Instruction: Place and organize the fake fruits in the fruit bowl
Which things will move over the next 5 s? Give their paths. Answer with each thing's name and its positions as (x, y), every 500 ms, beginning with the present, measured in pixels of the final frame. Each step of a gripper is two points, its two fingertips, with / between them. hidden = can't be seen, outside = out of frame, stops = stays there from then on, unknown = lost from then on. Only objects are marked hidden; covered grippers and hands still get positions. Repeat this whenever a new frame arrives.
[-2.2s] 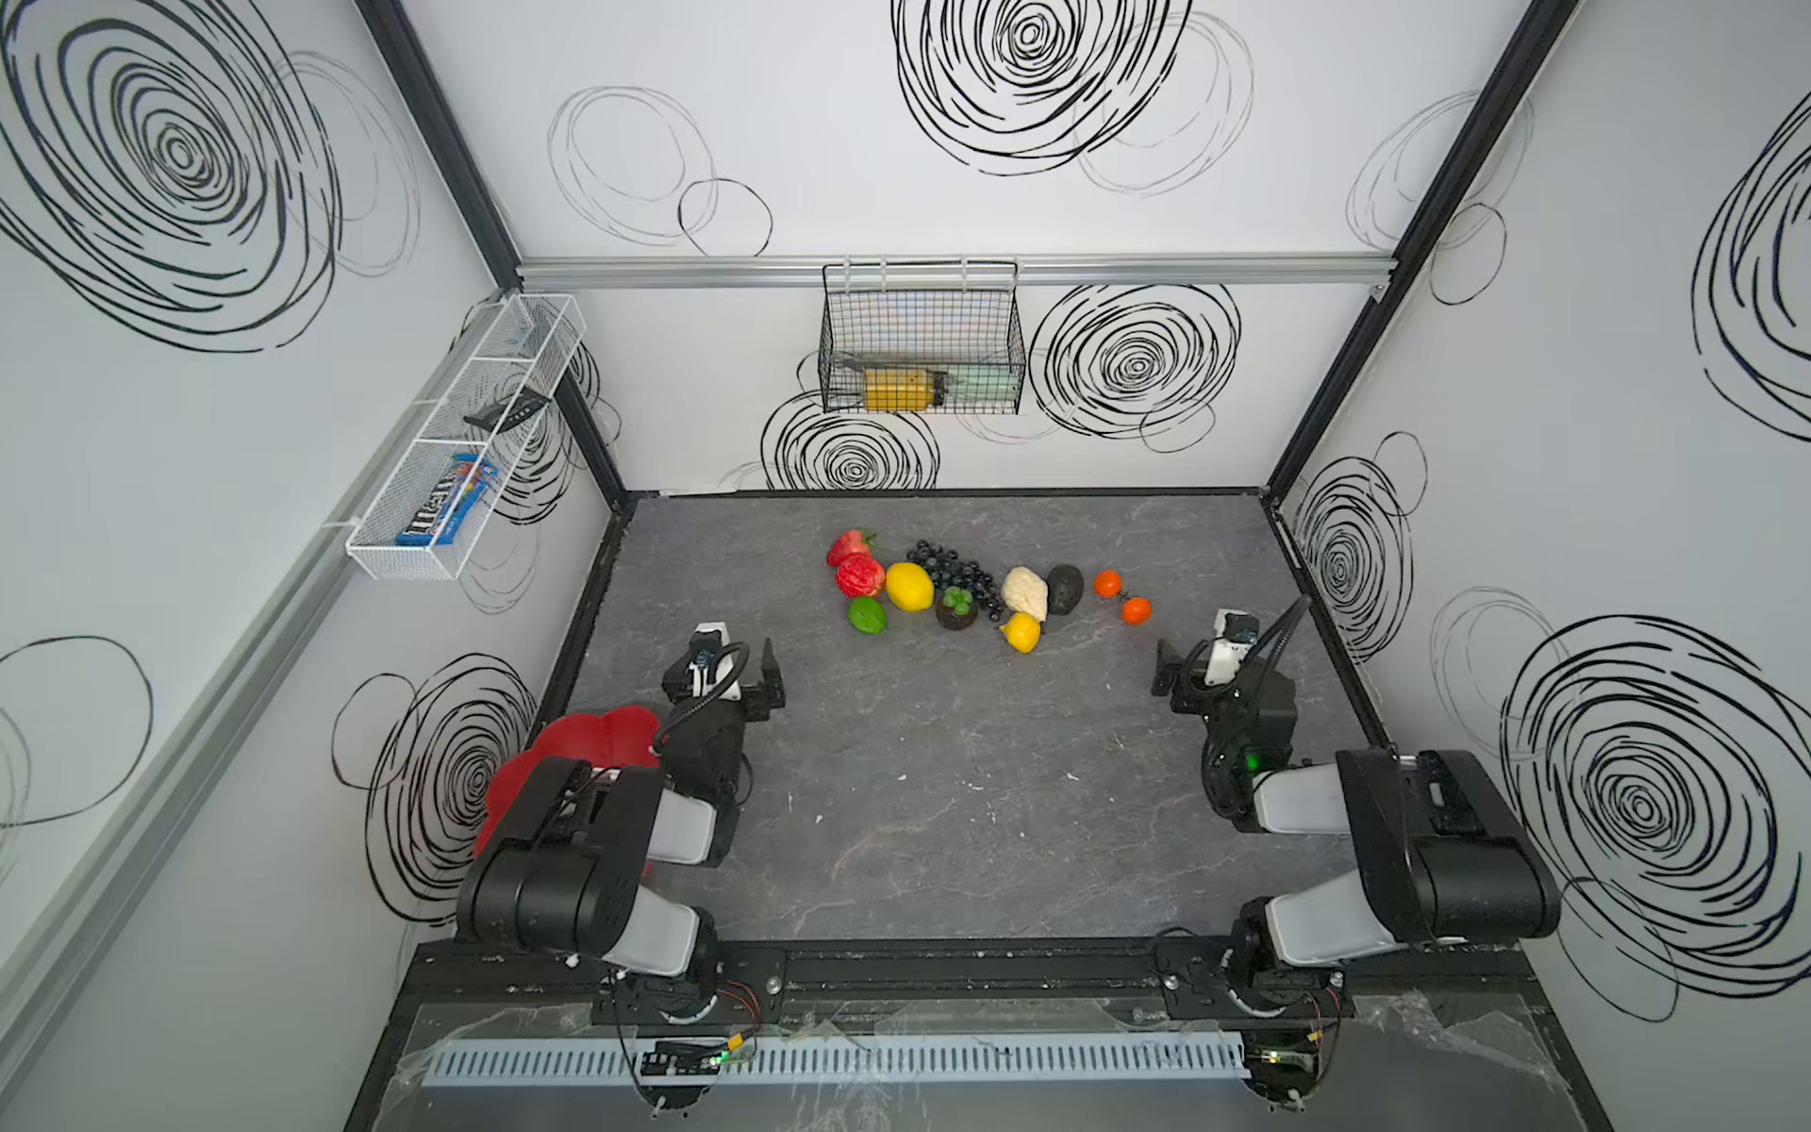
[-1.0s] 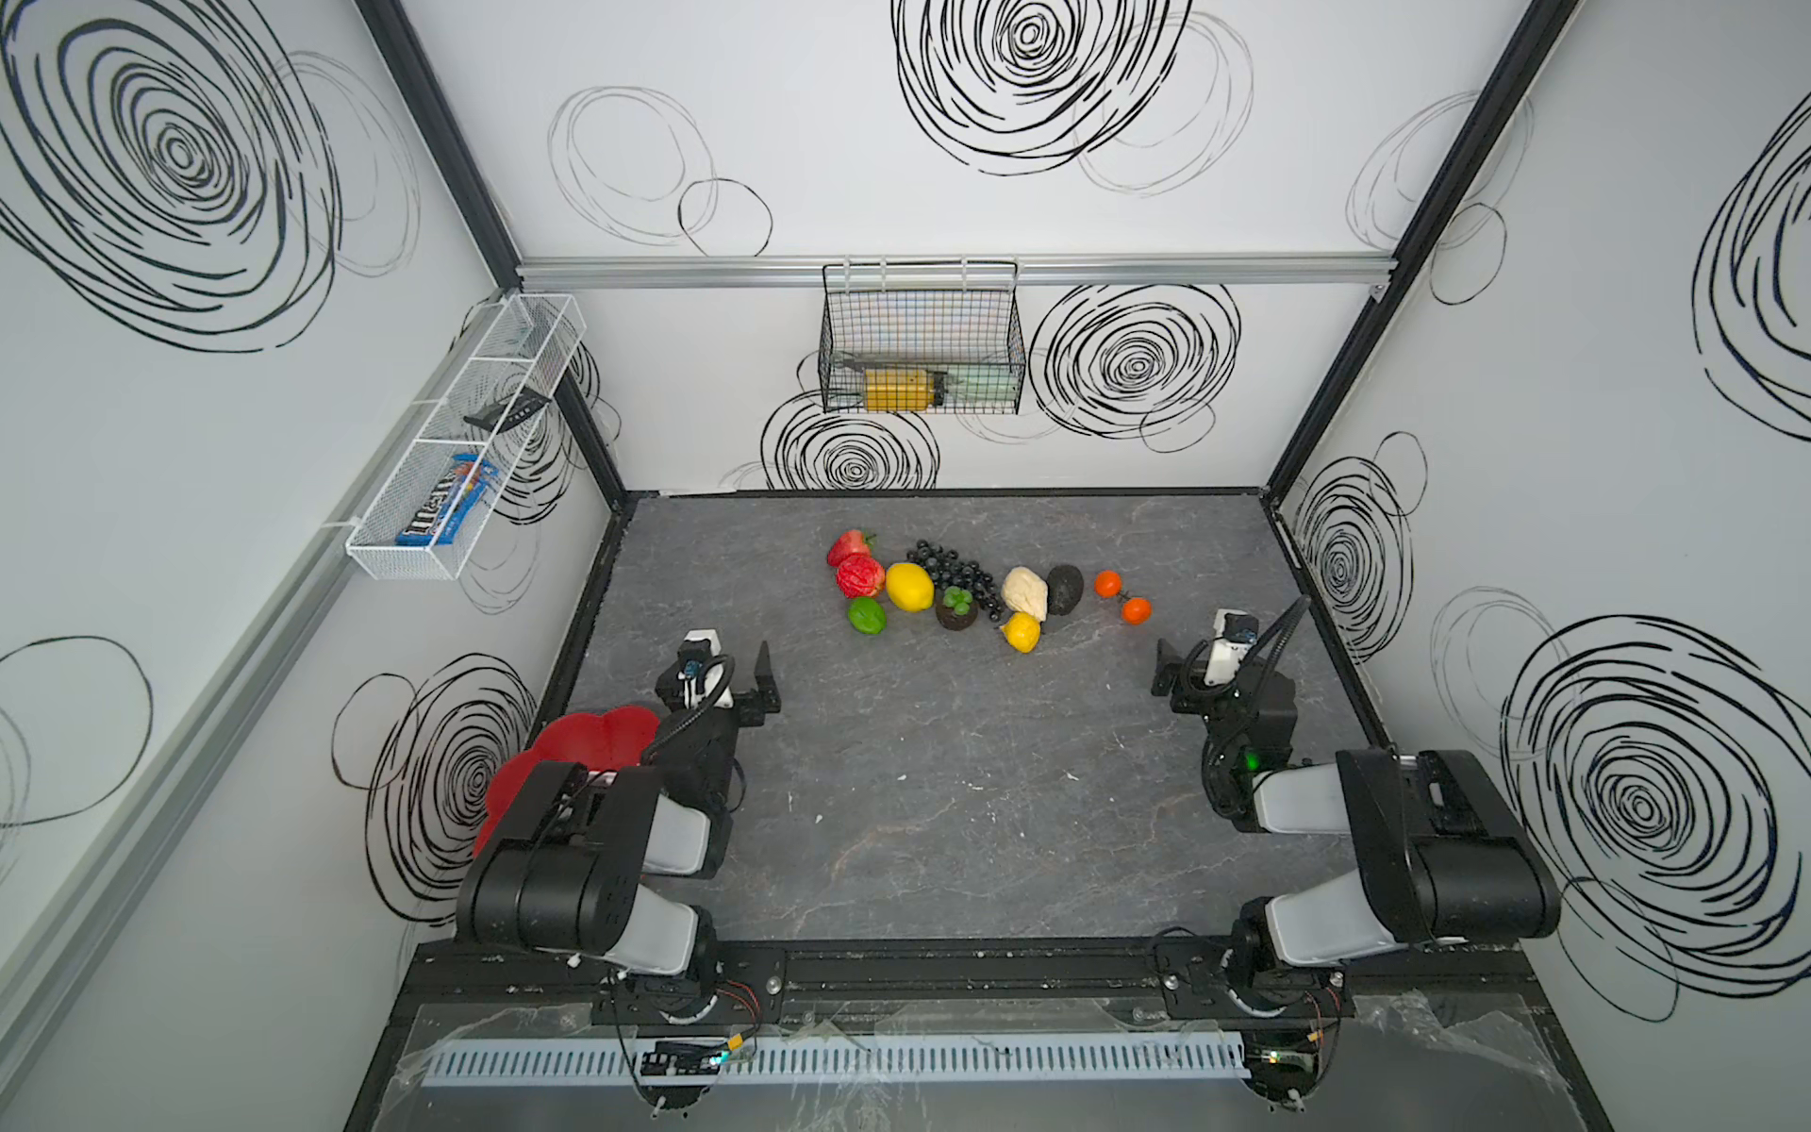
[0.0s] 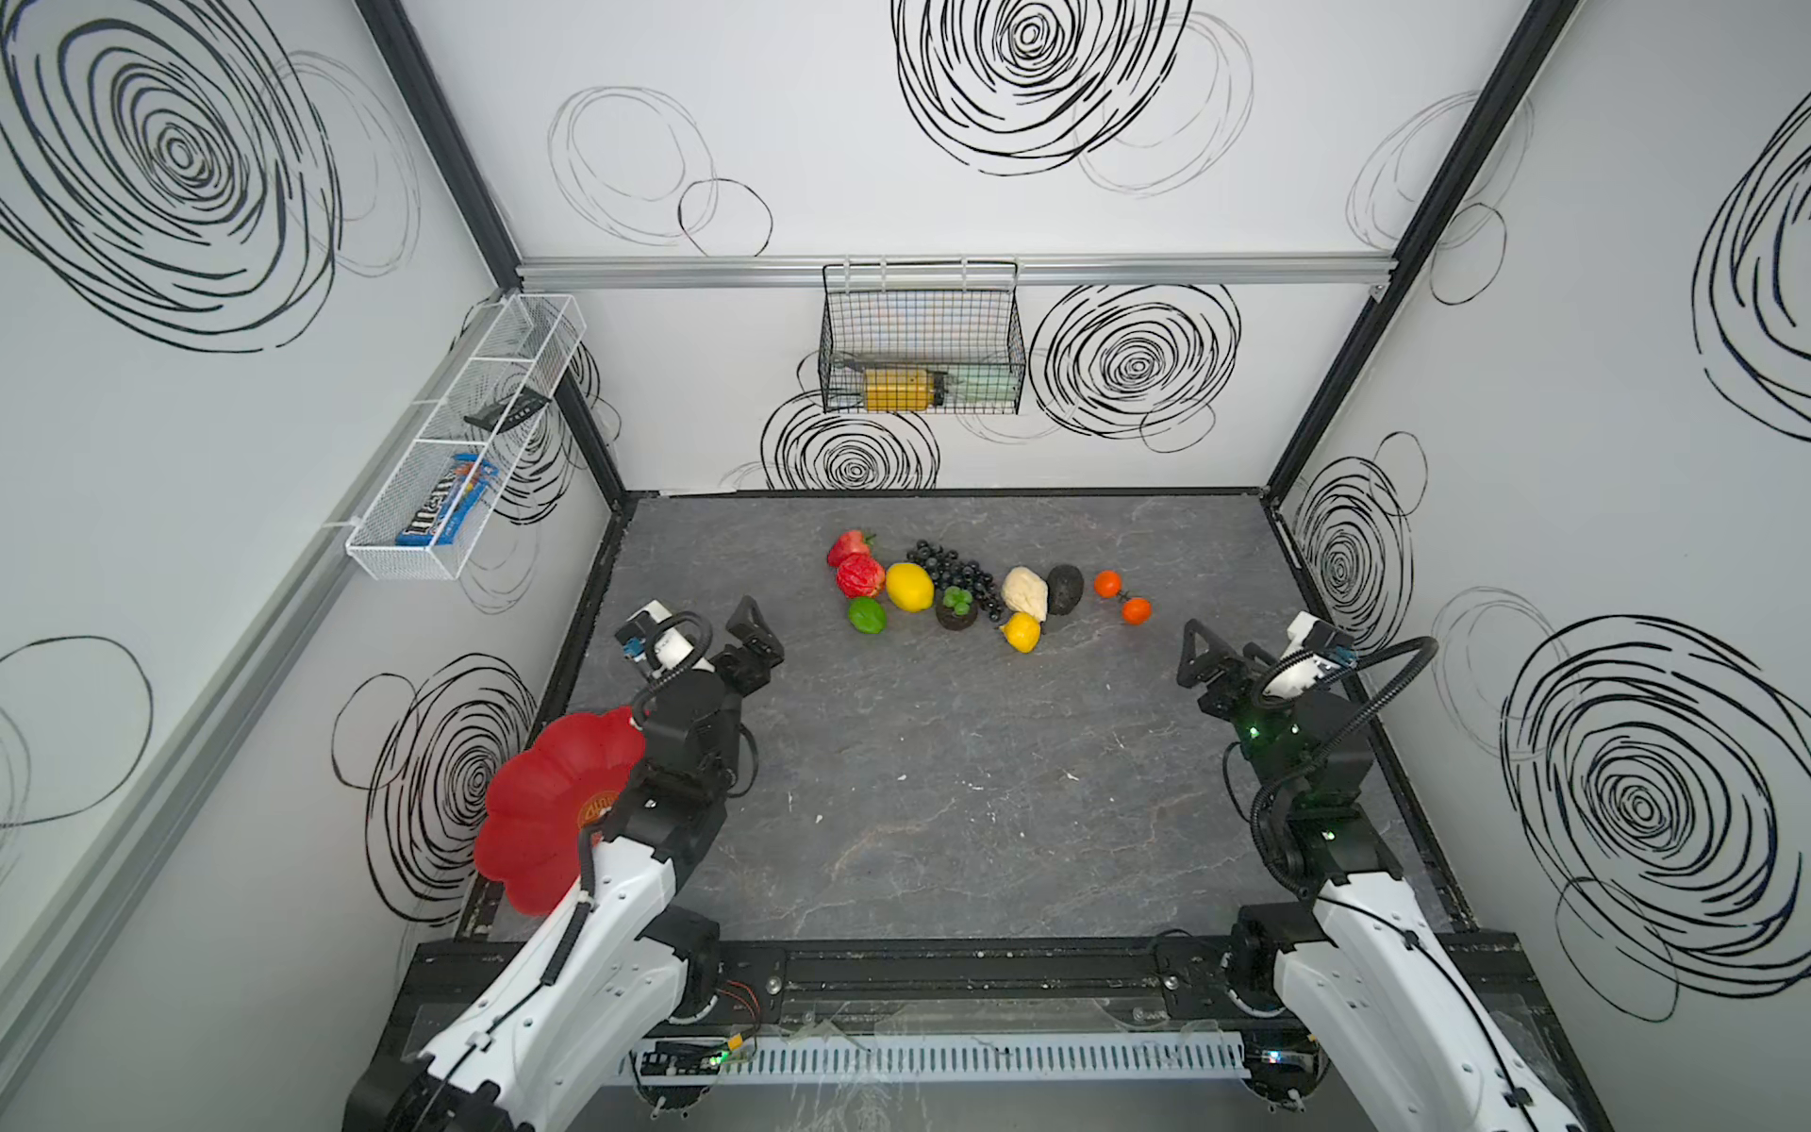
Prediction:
red flower-shaped bowl: (580, 812) (577, 815) (579, 813) (597, 801) (677, 769) (805, 758) (886, 770) (903, 775) (915, 781) (945, 795) (979, 812)
left gripper: (688, 614)/(750, 597) (662, 681)/(714, 673) (648, 722)/(694, 713) (679, 733)/(712, 727) (772, 735)/(804, 740) (902, 778)/(929, 789) (990, 775)/(1007, 801) (895, 700)/(917, 733) (849, 681)/(874, 707) (890, 702)/(911, 726) (894, 711)/(915, 731)
right gripper: (1188, 623)/(1251, 645) (1147, 670)/(1206, 687) (1145, 676)/(1205, 694) (1150, 676)/(1210, 696) (1150, 676)/(1209, 698) (1149, 678)/(1207, 699) (1147, 679)/(1202, 699) (1127, 688)/(1176, 702) (1098, 705)/(1142, 715) (1084, 703)/(1124, 712) (1093, 667)/(1127, 675)

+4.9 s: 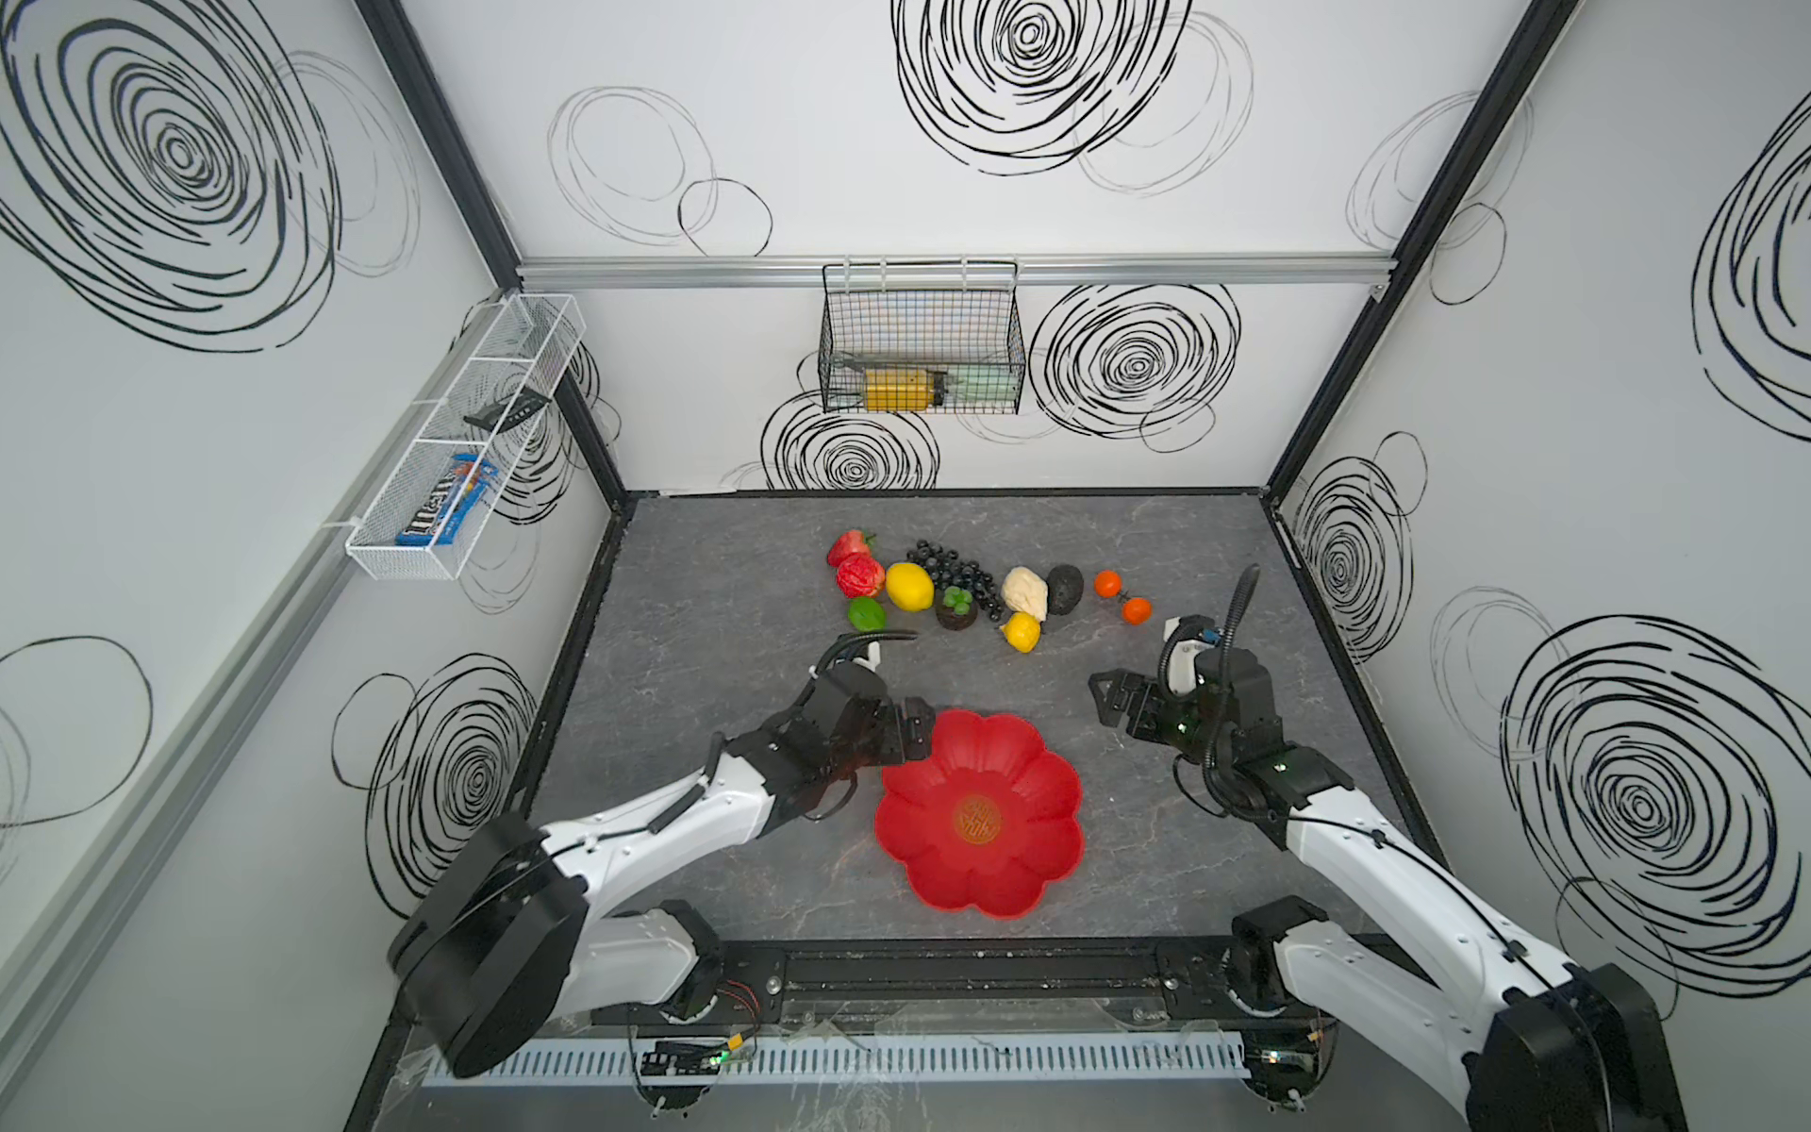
dark avocado: (1064, 589) (1064, 589) (1064, 589) (1064, 589) (1064, 589) (1077, 590) (1075, 607) (1014, 664) (987, 694) stops
left gripper: (911, 707)/(928, 736) (823, 724)/(863, 713) (806, 716)/(857, 707) (806, 714)/(857, 706) (808, 713)/(857, 705) (827, 709)/(878, 707) (873, 712)/(927, 718) (959, 737)/(1013, 746) (959, 718)/(1010, 724) (954, 708)/(1002, 715) (957, 696)/(994, 707)
right gripper: (1089, 676)/(1126, 688) (1106, 631)/(1132, 625) (1053, 577)/(1081, 589) (1051, 573)/(1076, 593) (1052, 576)/(1075, 594) (1067, 577)/(1087, 598) (1068, 592)/(1084, 617) (1011, 644)/(1026, 670) (987, 674)/(1001, 699) (978, 679)/(993, 705) (989, 669)/(1007, 702)

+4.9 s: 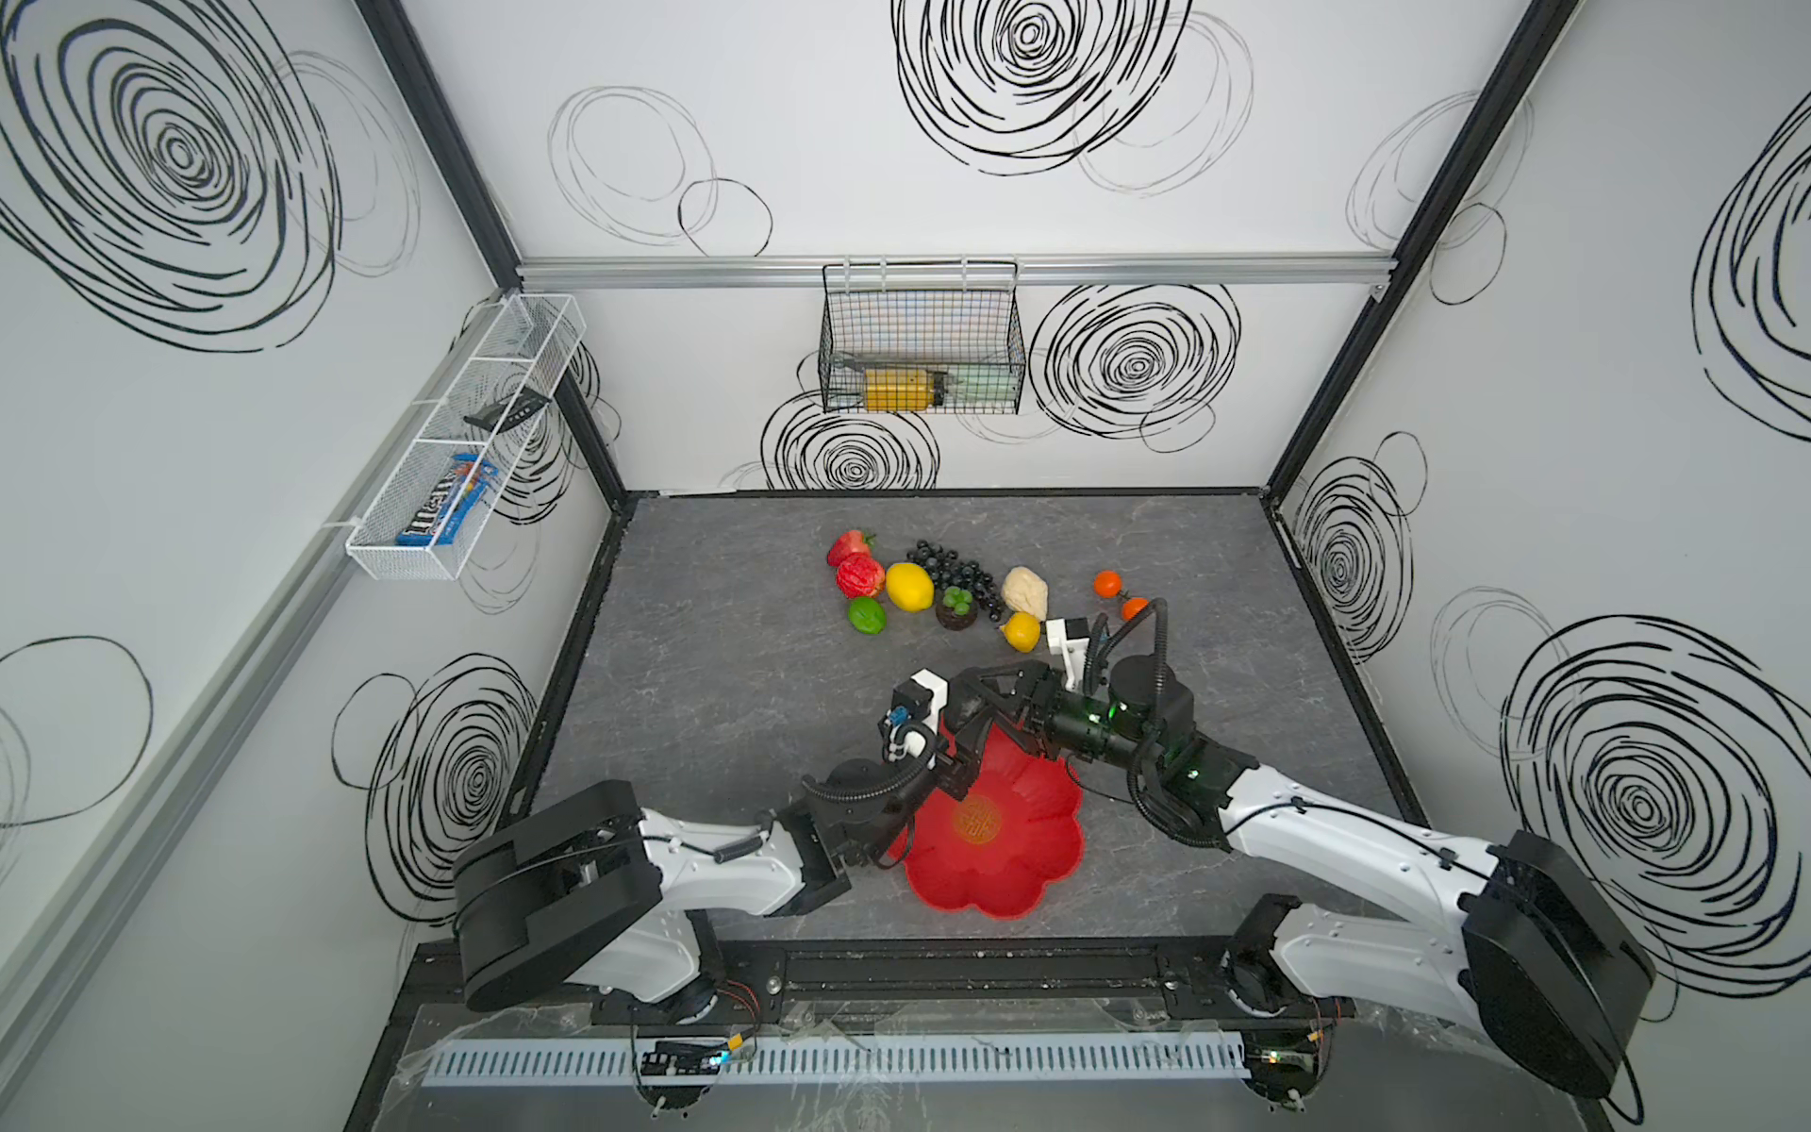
dark avocado: (971, 699) (988, 696) (959, 769) (940, 811) (931, 824) stops
left gripper: (954, 699)/(990, 710) (971, 682)/(1007, 696) (947, 755)/(979, 779) (931, 797)/(958, 829) (923, 807)/(948, 843) (925, 809)/(951, 849) (923, 807)/(948, 846) (925, 802)/(950, 848) (931, 795)/(956, 849) (929, 761)/(949, 818) (826, 721)/(880, 741)
right gripper: (976, 676)/(990, 707) (1038, 640)/(1072, 682) (1109, 673)/(1136, 708) (1114, 681)/(1144, 713) (1109, 685)/(1140, 716) (1109, 685)/(1140, 716) (1109, 685)/(1140, 716) (1109, 685)/(1140, 716) (1104, 682)/(1135, 710) (1064, 629)/(1088, 652) (1021, 566)/(1029, 595)

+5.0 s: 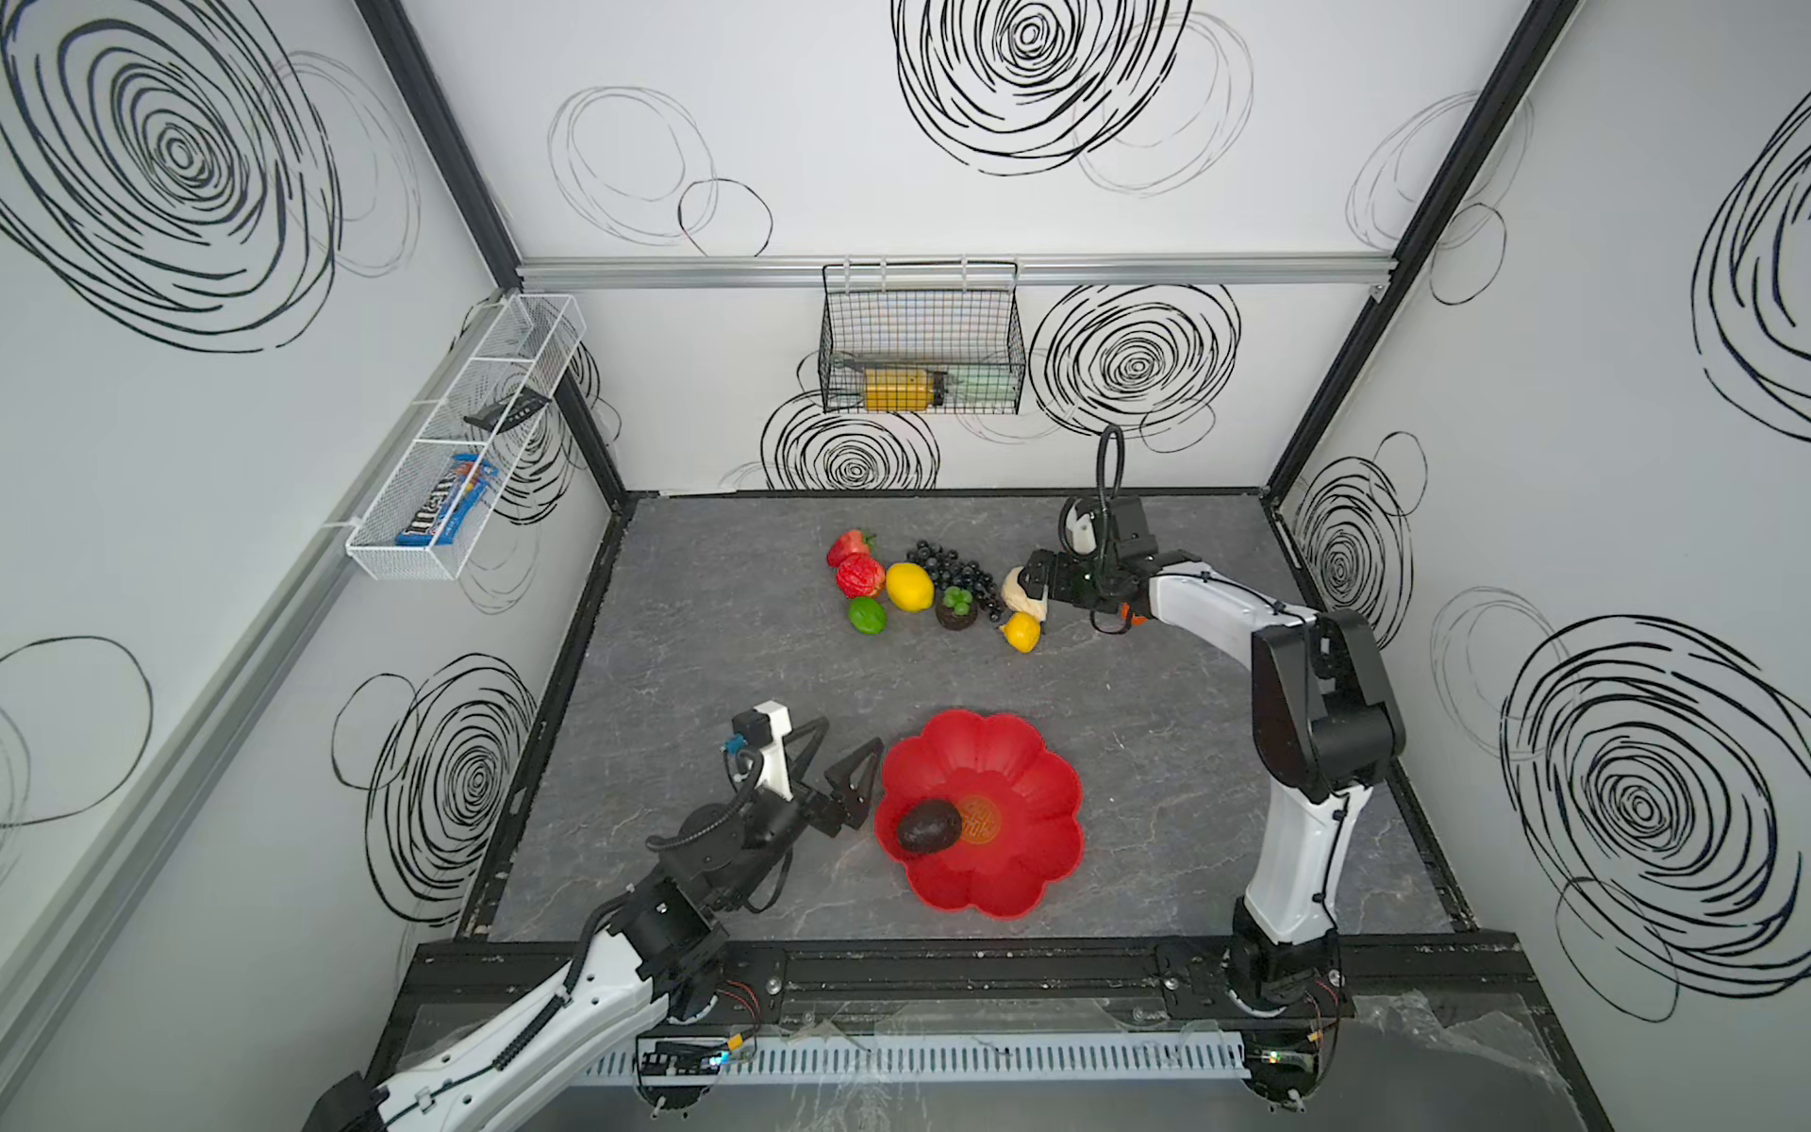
cream pear: (1024, 594) (1024, 594) (1028, 594) (1070, 583) (1064, 611) (1013, 679) (983, 694) (967, 705) (962, 707) (962, 708) (982, 713)
left gripper: (826, 722)/(880, 741) (829, 711)/(880, 736) (827, 708)/(878, 732) (835, 710)/(886, 733) (900, 741)/(954, 770) (945, 744)/(993, 753) (949, 735)/(1003, 744) (942, 724)/(998, 732) (937, 721)/(992, 727) (939, 719)/(987, 722) (959, 719)/(1008, 727)
right gripper: (1022, 566)/(1030, 594) (1006, 571)/(1019, 600) (1011, 576)/(1025, 602) (1055, 563)/(1070, 589) (1053, 591)/(1078, 614) (1002, 659)/(1033, 685) (974, 671)/(1003, 697) (959, 682)/(987, 708) (953, 685)/(982, 711) (960, 681)/(992, 714) (1027, 649)/(1063, 698)

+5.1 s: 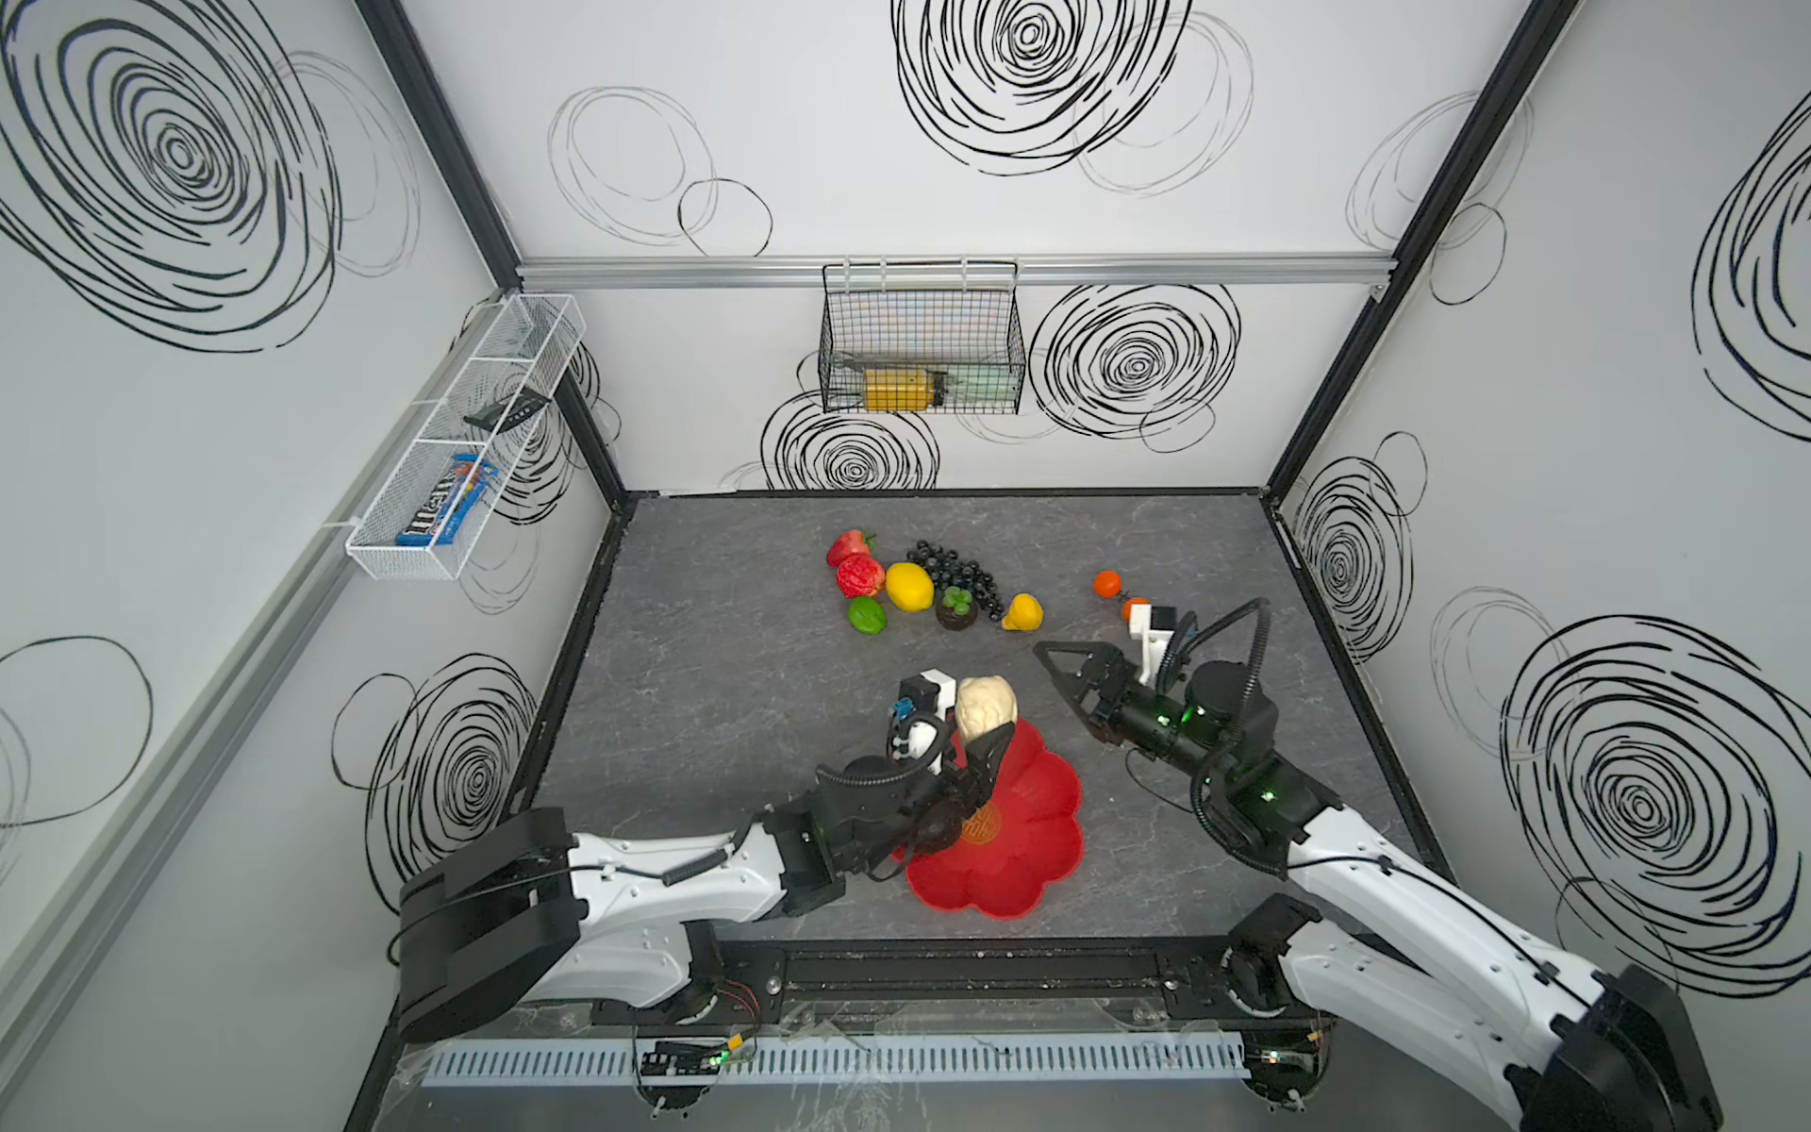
cream pear: (985, 713) (1007, 798) (999, 852) (984, 852) (973, 852) stops
left gripper: (962, 719)/(1010, 727) (993, 787)/(1022, 824) (996, 835)/(1005, 880) (984, 832)/(987, 880) (973, 830)/(974, 882) (965, 822)/(964, 877) (958, 804)/(955, 861) (875, 767)/(902, 776) (830, 734)/(884, 747) (815, 719)/(871, 732) (810, 712)/(862, 724)
right gripper: (1036, 645)/(1072, 696) (1118, 662)/(1149, 705) (1104, 710)/(1135, 736) (1101, 713)/(1132, 741) (1101, 713)/(1132, 741) (1099, 712)/(1130, 741) (1096, 711)/(1127, 739) (1066, 674)/(1095, 700) (997, 604)/(1014, 634) (957, 592)/(982, 613) (939, 596)/(974, 609)

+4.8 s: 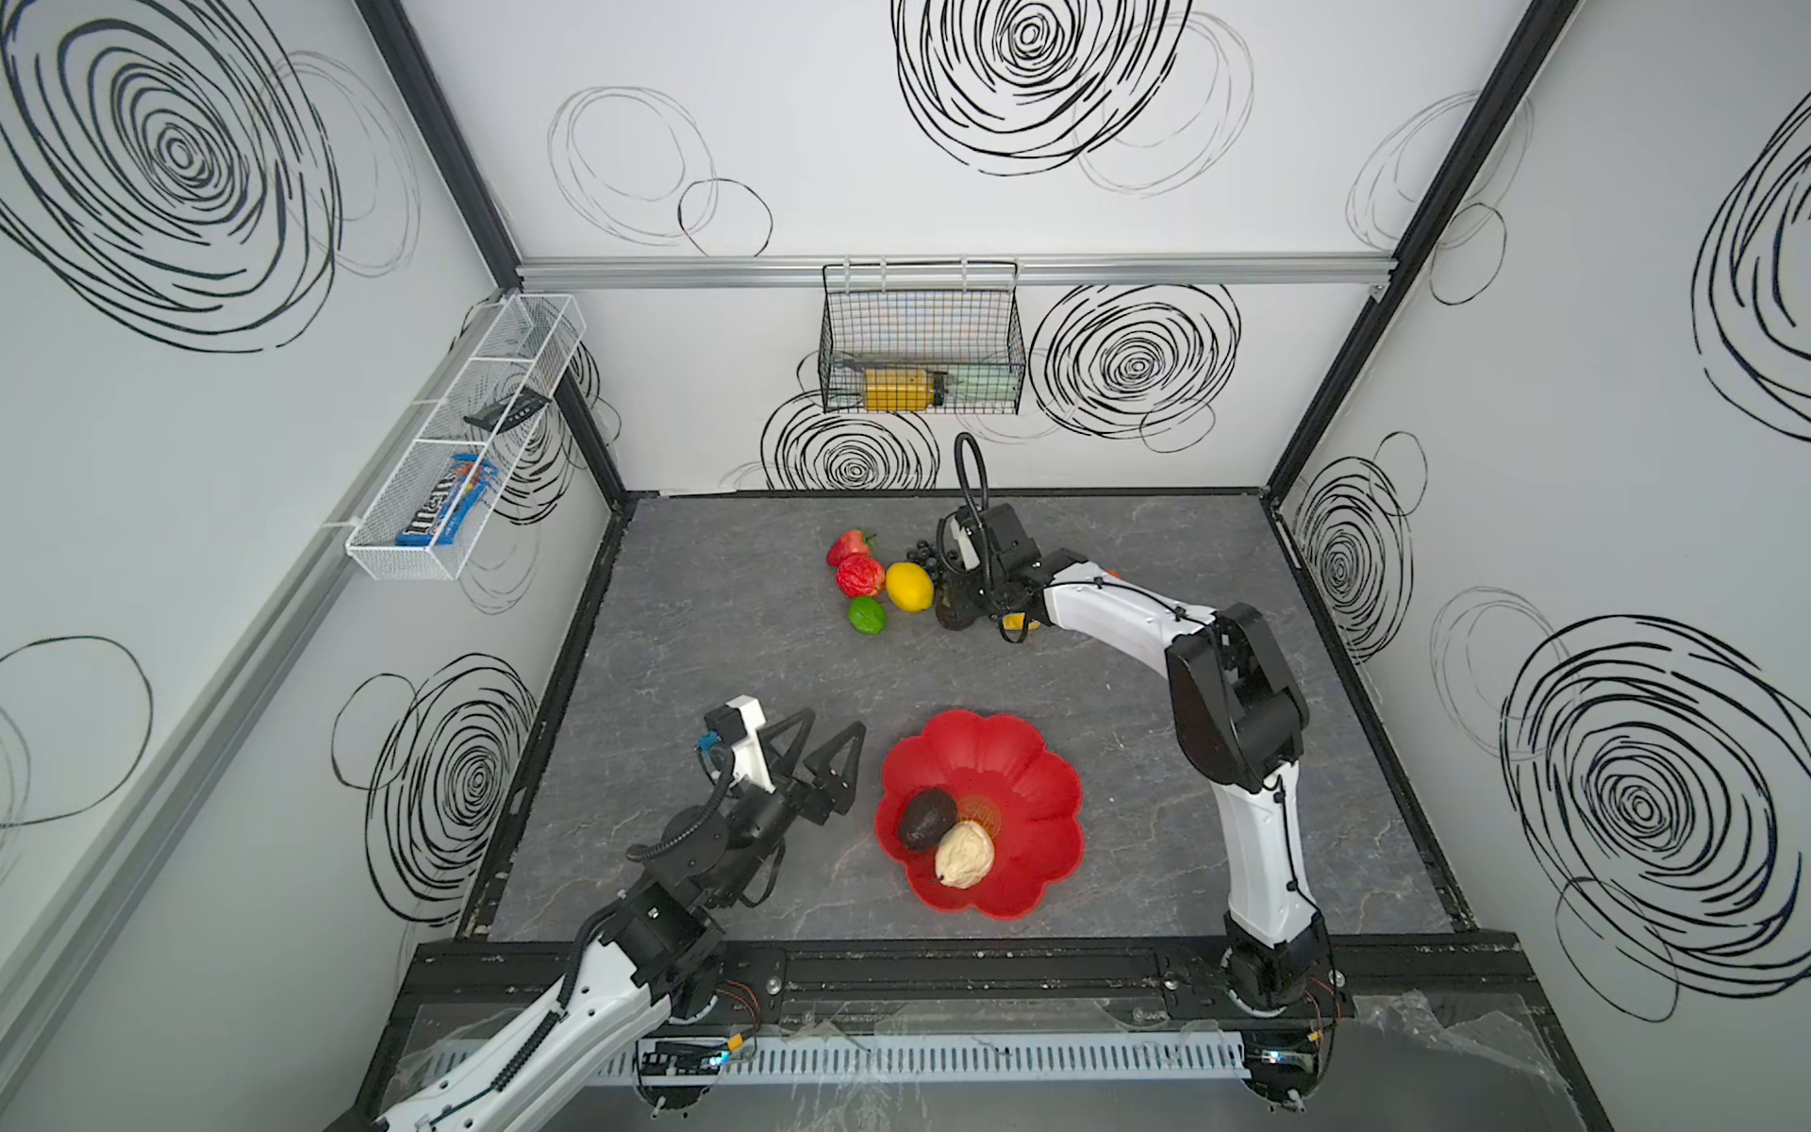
dark mangosteen with green top: (956, 606) (956, 607) (956, 610) (954, 611) (964, 646) (972, 704) (971, 766) (965, 782) stops
right gripper: (940, 594)/(973, 608) (938, 598)/(975, 610) (937, 601)/(975, 612) (934, 603)/(971, 614) (944, 637)/(981, 649) (952, 696)/(989, 708) (951, 758)/(988, 772) (946, 772)/(982, 787) (941, 775)/(979, 792) (938, 774)/(981, 792) (946, 748)/(988, 776)

